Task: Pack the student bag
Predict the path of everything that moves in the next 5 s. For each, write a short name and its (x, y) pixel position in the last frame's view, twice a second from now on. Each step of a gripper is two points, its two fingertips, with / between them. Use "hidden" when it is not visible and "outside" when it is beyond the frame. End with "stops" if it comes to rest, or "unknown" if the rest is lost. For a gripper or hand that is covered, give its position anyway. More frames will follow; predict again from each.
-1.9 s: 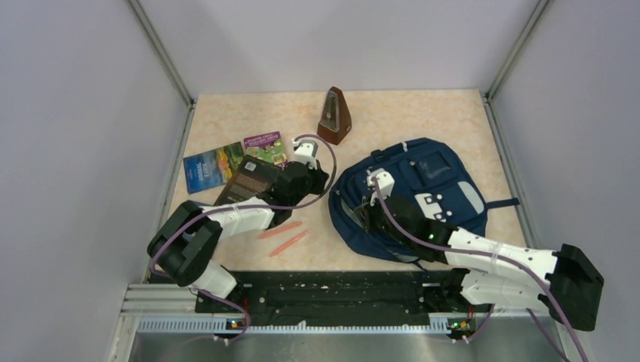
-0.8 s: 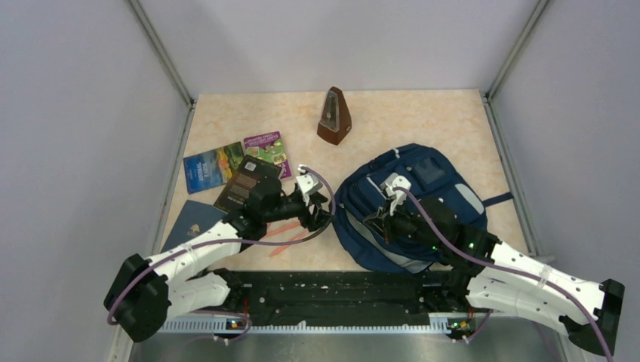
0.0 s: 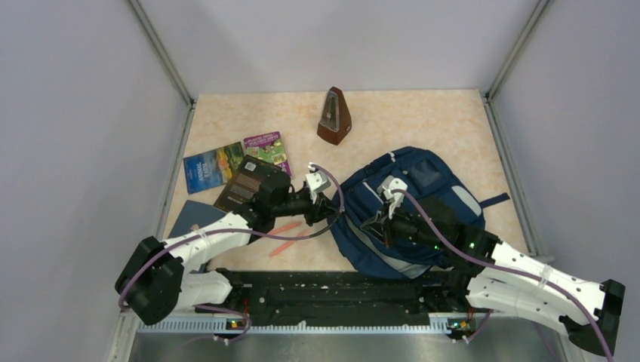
robot's left gripper: (337, 208)/(338, 211) (337, 206)/(337, 206) (335, 195)/(335, 195) (336, 190)/(336, 190) (338, 192)/(338, 192) (338, 193)/(339, 194) (334, 194)/(334, 194) (331, 193)/(331, 193) (327, 188)/(327, 188) (334, 174)/(334, 174) (343, 164)/(343, 164)
robot's right gripper: (361, 224)/(361, 224) (362, 223)/(362, 223) (362, 219)/(362, 219) (360, 222)/(360, 222) (359, 225)/(359, 225) (354, 228)/(354, 228) (346, 228)/(354, 222) (344, 229)/(350, 225) (349, 219)/(349, 219) (354, 213)/(354, 213) (354, 213)/(354, 213)

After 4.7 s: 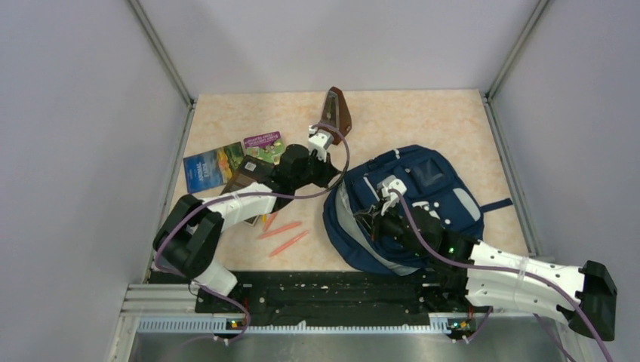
navy blue backpack: (404, 210) (403, 209) (403, 207) (407, 203) (415, 195) (423, 187) stops
dark brown paperback book: (248, 188) (248, 188) (248, 188) (248, 188) (248, 188) (248, 188) (248, 188) (248, 188) (248, 189) (253, 188) (271, 178)
robot's left gripper: (336, 170)/(336, 170) (348, 161)/(348, 161) (362, 151)/(362, 151) (343, 133)/(363, 142) (301, 135)/(327, 142) (256, 176)/(284, 176) (246, 195)/(274, 194) (250, 189)/(276, 191) (251, 188)/(273, 191) (257, 184)/(257, 184) (265, 166)/(265, 166)
robot's right gripper: (355, 213)/(355, 213) (354, 211)/(354, 211) (357, 206)/(357, 206) (369, 195)/(369, 195) (388, 169)/(388, 169) (386, 153)/(386, 153) stops

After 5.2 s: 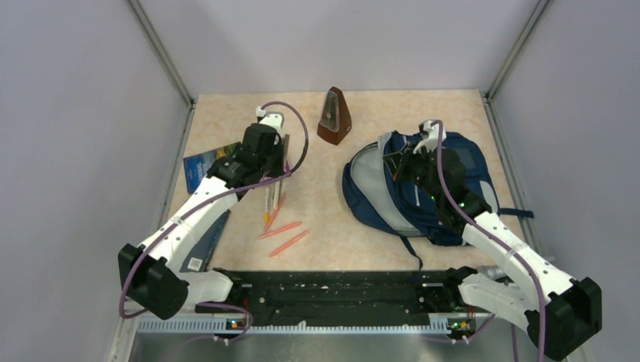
dark brown paperback book: (279, 173) (300, 174) (319, 177) (321, 185) (323, 185) (341, 176) (364, 176) (378, 178) (379, 184) (383, 187) (392, 184)
robot's left gripper: (281, 163)/(281, 163) (312, 170)/(312, 170) (317, 164)/(317, 164) (312, 173)/(323, 173) (319, 177)/(320, 177) (329, 154)/(330, 154) (354, 179)/(355, 179) (365, 170)/(366, 169) (367, 180)/(368, 180) (370, 181)/(370, 180) (379, 179)/(380, 178)

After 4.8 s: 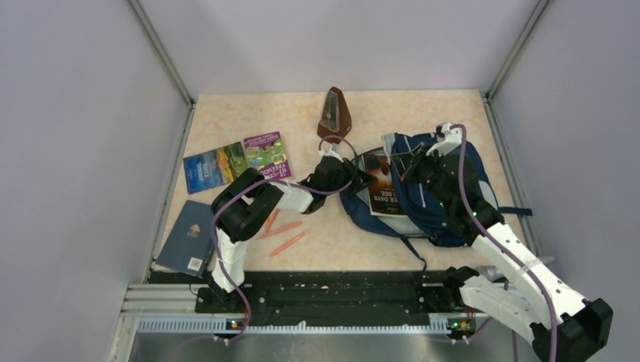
dark brown paperback book: (388, 184) (397, 184) (394, 186) (402, 183) (417, 191) (416, 192) stops
robot's left gripper: (375, 179)/(375, 179) (384, 179)/(385, 179) (379, 179)/(380, 179) (389, 175)/(389, 174) (407, 185)/(408, 184) (413, 182)/(418, 178) (399, 186)/(410, 182) (363, 175)/(379, 173) (286, 176)/(311, 175) (244, 189)/(270, 183) (248, 184)/(267, 172)
robot's right gripper: (393, 154)/(393, 154) (395, 154)/(395, 154) (397, 154)/(397, 154) (397, 154)/(397, 154) (397, 154)/(397, 154) (398, 154)/(398, 154) (400, 155)/(400, 155) (401, 155)/(401, 155) (404, 155)/(404, 155) stops

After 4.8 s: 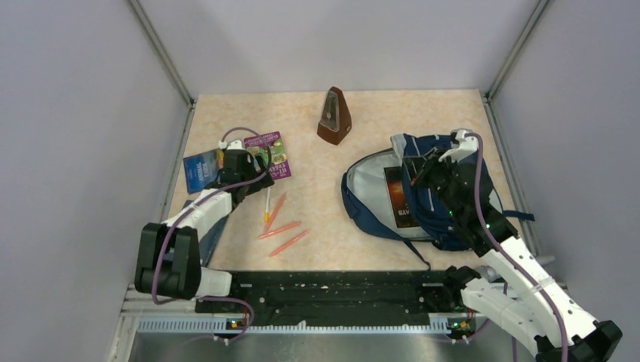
purple paperback book: (267, 157) (271, 154) (275, 149) (278, 143) (281, 138) (282, 136) (282, 137) (282, 137) (282, 137) (289, 141) (316, 153)
robot's left gripper: (248, 186)/(270, 177) (259, 177)/(273, 167) (265, 164)/(277, 154) (271, 160)/(279, 150) (275, 156)/(277, 153) (277, 147)/(277, 147) (289, 159)/(290, 158) (261, 133)/(277, 126) (245, 116)/(260, 108) (264, 127)/(277, 117) (291, 145)/(305, 140)

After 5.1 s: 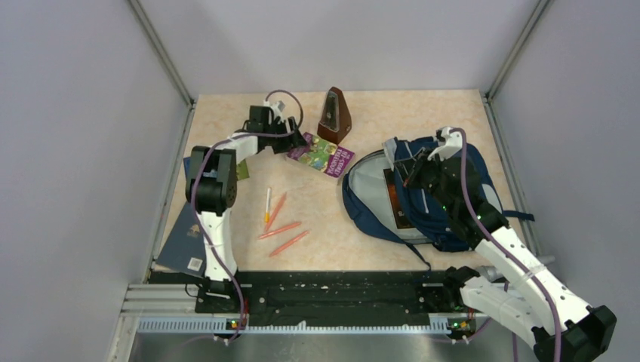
navy blue backpack: (424, 193) (431, 194) (433, 194) (437, 195) (439, 196) (439, 196) (438, 196) (434, 195) stops
dark brown paperback book: (412, 195) (420, 196) (422, 196) (425, 197) (427, 197) (427, 197) (426, 197) (420, 197) (419, 197) hidden hidden
purple paperback book: (321, 155) (329, 167) (331, 168) (335, 167) (337, 168) (340, 167) (342, 165) (343, 183) (366, 200) (378, 205) (387, 204)
robot's left gripper: (294, 149)/(308, 144) (301, 167)/(313, 161) (302, 166)/(315, 159) (307, 164)/(315, 156) (312, 165)/(319, 157) (315, 166)/(315, 165) (315, 151)/(316, 151) (320, 164)/(321, 164) (352, 179)/(354, 180) (374, 174)/(376, 174) (357, 172)/(374, 174)

